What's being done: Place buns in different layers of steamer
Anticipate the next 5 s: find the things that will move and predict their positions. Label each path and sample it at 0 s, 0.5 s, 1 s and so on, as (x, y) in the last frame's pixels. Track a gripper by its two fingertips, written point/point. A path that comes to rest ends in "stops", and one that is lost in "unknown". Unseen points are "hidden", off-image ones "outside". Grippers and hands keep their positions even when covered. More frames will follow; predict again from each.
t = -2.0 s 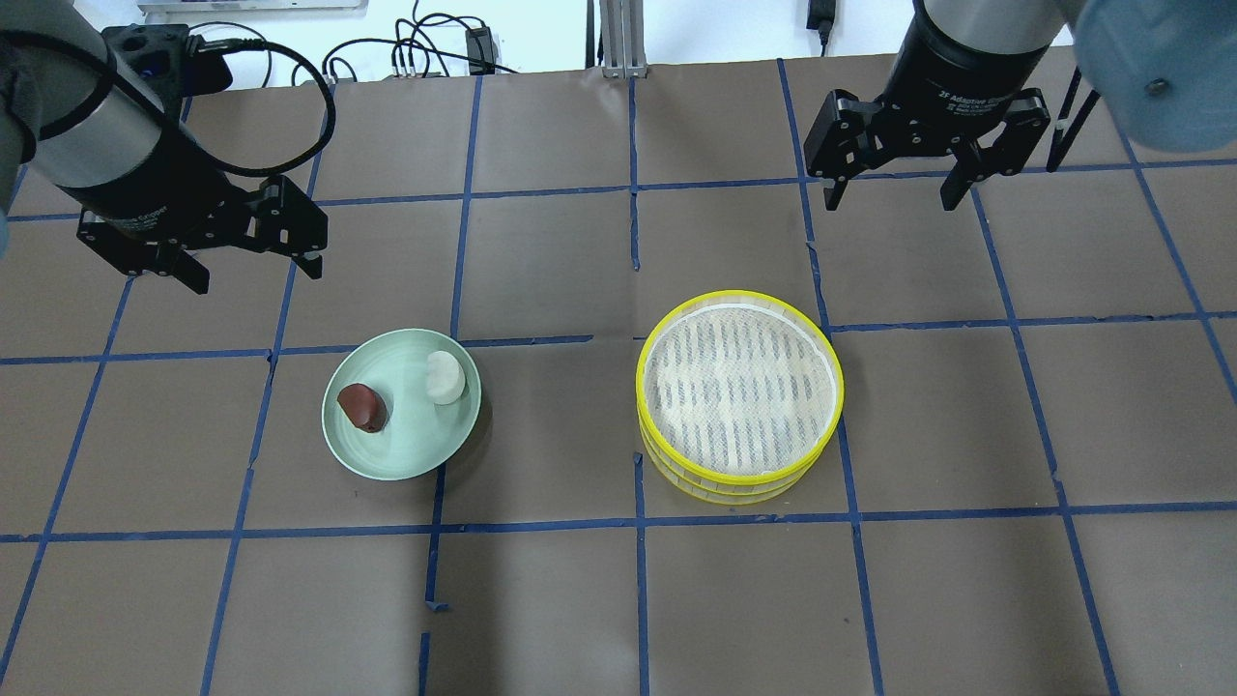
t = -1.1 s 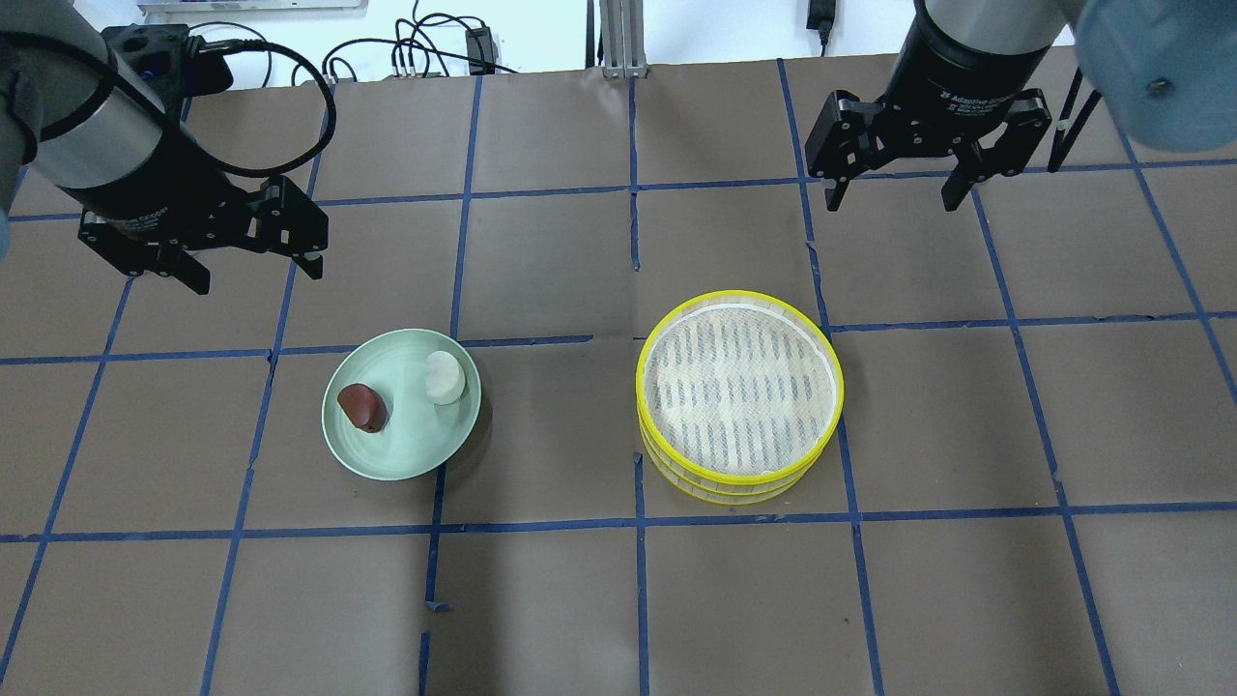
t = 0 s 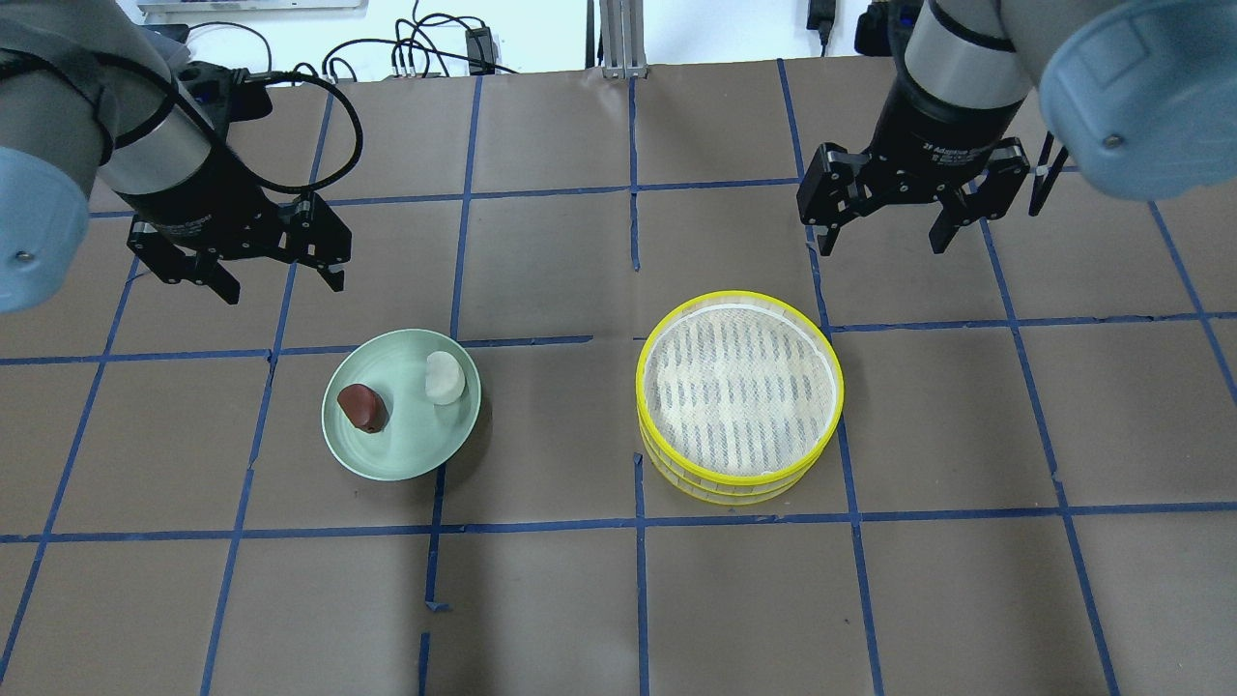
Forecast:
white bun: (445, 377) (445, 377) (445, 377) (445, 377) (445, 377) (449, 375) (475, 361) (531, 331) (589, 305) (662, 333) (686, 333)
yellow-rimmed steamer layer: (738, 392) (738, 392) (738, 392) (738, 392) (737, 385) (759, 354) (817, 326) (886, 323) (951, 321) stops
yellow-rimmed steamer layer: (735, 410) (735, 410) (735, 410) (735, 410) (727, 403) (715, 392) stops
robot's left gripper: (241, 296)/(337, 283) (309, 296)/(387, 288) (356, 343)/(427, 331) (396, 363)/(464, 348) (410, 365)/(475, 350) (444, 368)/(473, 360) (454, 349)/(459, 348) (467, 313)/(470, 312) (584, 287)/(588, 285) (655, 311)/(664, 305) (635, 323)/(688, 295)
robot's right gripper: (826, 244)/(929, 243) (798, 335)/(882, 332) (797, 364)/(873, 362) (807, 367)/(862, 365) (828, 368)/(838, 367) (834, 355)/(841, 355) (938, 312)/(945, 312) (1041, 309)/(1048, 310) stops

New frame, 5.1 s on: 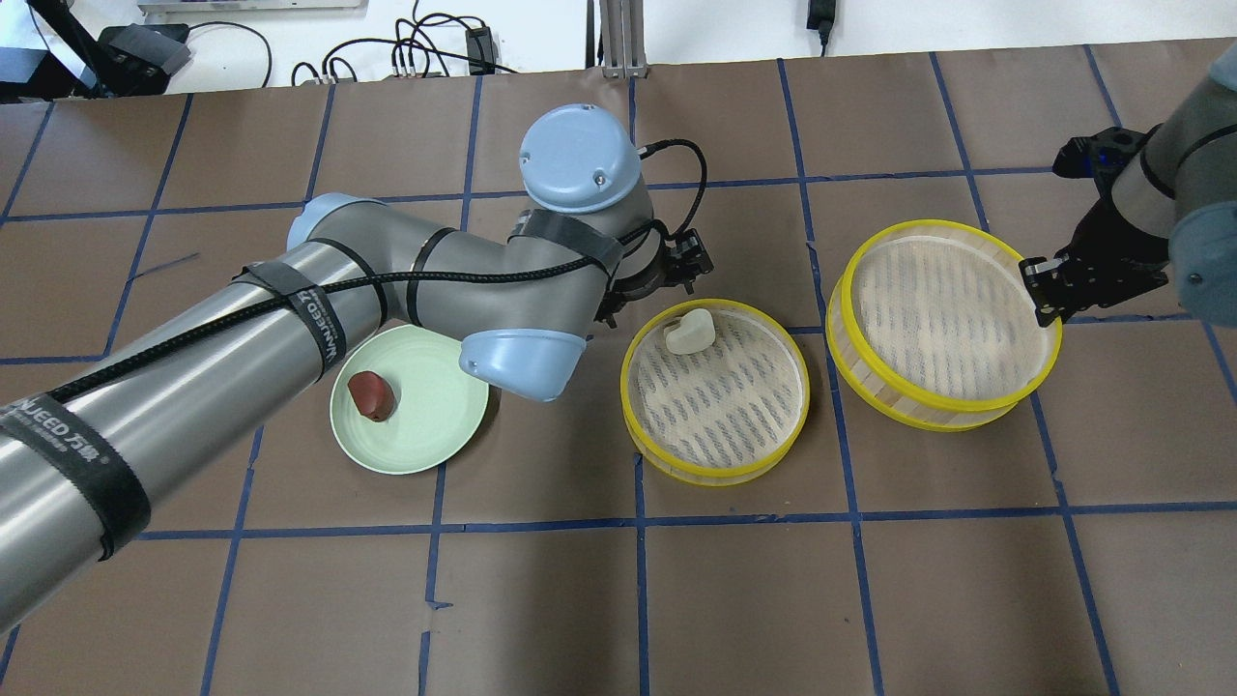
brown bun: (371, 394) (371, 394) (371, 394) (371, 394) (371, 394) (370, 378) (380, 350) (440, 315) (460, 303) (503, 292) (577, 292)
yellow-rimmed steamer layer: (943, 325) (829, 335) (744, 346) (723, 358) (717, 364) (719, 369) (729, 375) stops
robot's left gripper: (614, 316)/(678, 287) (432, 287)/(504, 276) (344, 355)/(412, 345) (335, 378)/(403, 366) (349, 388)/(397, 377) (360, 365)/(369, 363) (377, 335)/(386, 334) (437, 297)/(443, 295) (449, 289)/(456, 288) (492, 273)/(498, 270) (558, 274)/(564, 270)
robot's right gripper: (1042, 317)/(1050, 317) (928, 317)/(936, 316) (837, 333)/(844, 333) (818, 341)/(826, 340) (813, 344)/(820, 343) (814, 351)/(821, 350) (824, 357)/(831, 356) (829, 362)/(839, 360) (792, 319)/(868, 307) (802, 199)/(897, 197) (830, 160)/(934, 164)

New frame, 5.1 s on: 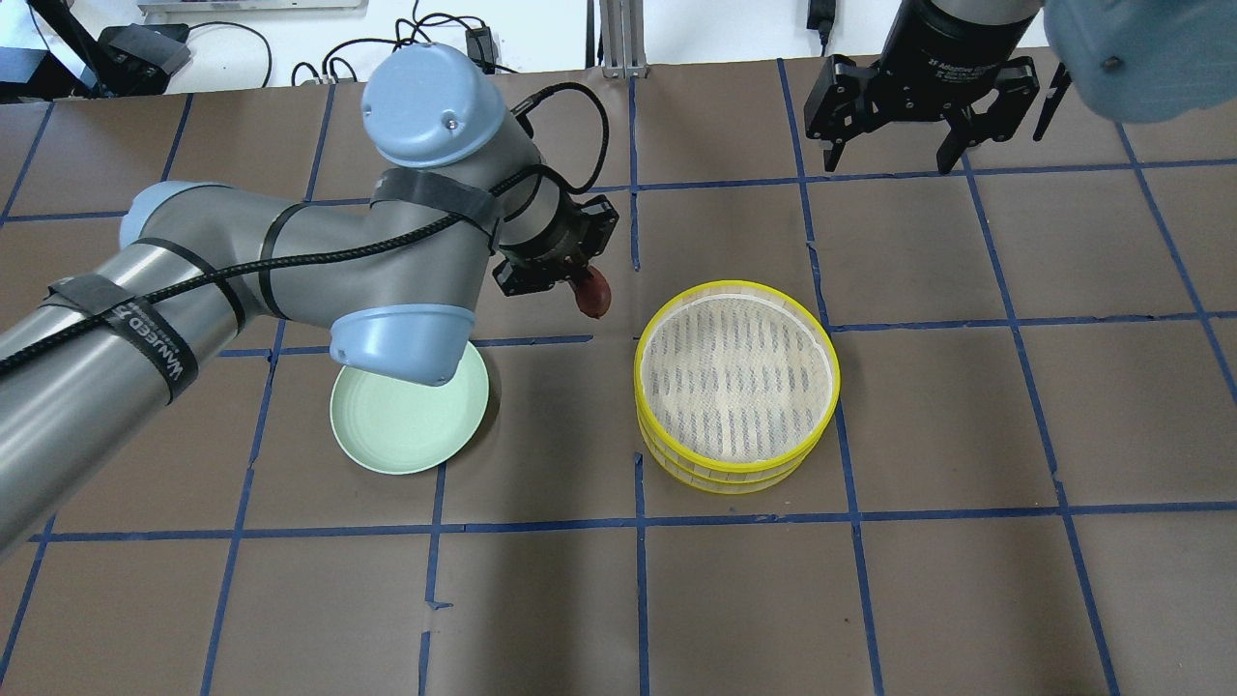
brown bun: (591, 292) (670, 311) (700, 323) stops
robot's left gripper: (579, 278)/(585, 274) (685, 297)/(690, 292) (681, 315)/(726, 279) (663, 310)/(733, 264) (559, 257)/(636, 225) (366, 236)/(454, 218) (264, 236)/(364, 216) (241, 247)/(349, 236) (269, 254)/(377, 245) (285, 247)/(390, 244) (286, 244)/(389, 245)
robot's right gripper: (833, 161)/(937, 164) (836, 164)/(942, 166) (837, 169)/(942, 170) (837, 172)/(943, 173) (837, 171)/(943, 172) (842, 175)/(949, 175) stops

